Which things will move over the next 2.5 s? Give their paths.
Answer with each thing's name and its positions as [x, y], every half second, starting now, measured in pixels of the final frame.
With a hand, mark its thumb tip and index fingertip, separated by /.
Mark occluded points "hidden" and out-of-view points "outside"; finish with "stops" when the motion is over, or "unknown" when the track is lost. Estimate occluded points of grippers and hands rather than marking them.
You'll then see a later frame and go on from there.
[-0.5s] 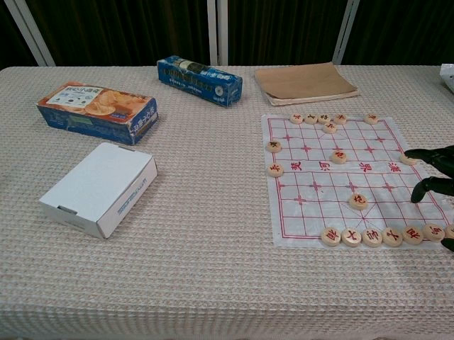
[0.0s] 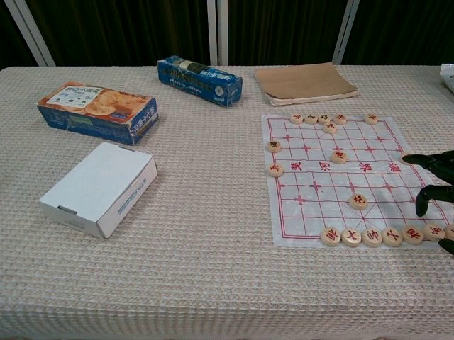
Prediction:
round wooden chess piece with red character: [433, 232] [433, 228] [450, 196] [445, 200] [438, 200] [438, 200]
black robot hand: [440, 243]/[421, 215] [437, 240]/[424, 220] [453, 208]/[443, 188] [451, 209]/[434, 184] [447, 208]/[420, 174] outside

